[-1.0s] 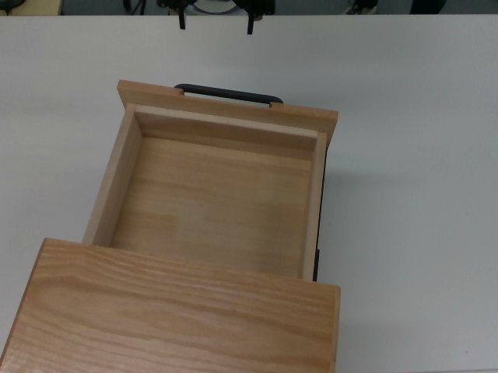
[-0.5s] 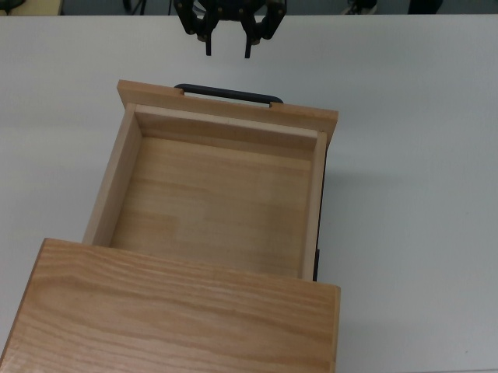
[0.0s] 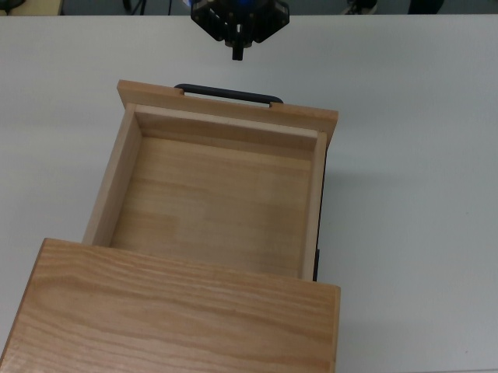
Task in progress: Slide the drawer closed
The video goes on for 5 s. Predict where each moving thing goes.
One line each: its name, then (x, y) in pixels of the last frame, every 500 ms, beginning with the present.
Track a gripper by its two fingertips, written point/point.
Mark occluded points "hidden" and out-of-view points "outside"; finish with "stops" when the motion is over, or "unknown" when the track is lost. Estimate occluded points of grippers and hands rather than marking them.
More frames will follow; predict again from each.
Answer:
wooden drawer with black handle: (216, 194) (216, 194) (210, 219) (202, 261) (195, 301) (186, 347) (183, 364) stops
gripper: (237, 56)/(239, 56) (244, 87)/(245, 87) (238, 119)/(239, 119) (211, 166)/(212, 166) (211, 206)/(212, 206) (206, 225)/(206, 225) (197, 249)/(198, 249) (184, 229)/(184, 229) (191, 177)/(191, 177) (210, 115)/(210, 115) (220, 61)/(221, 61)

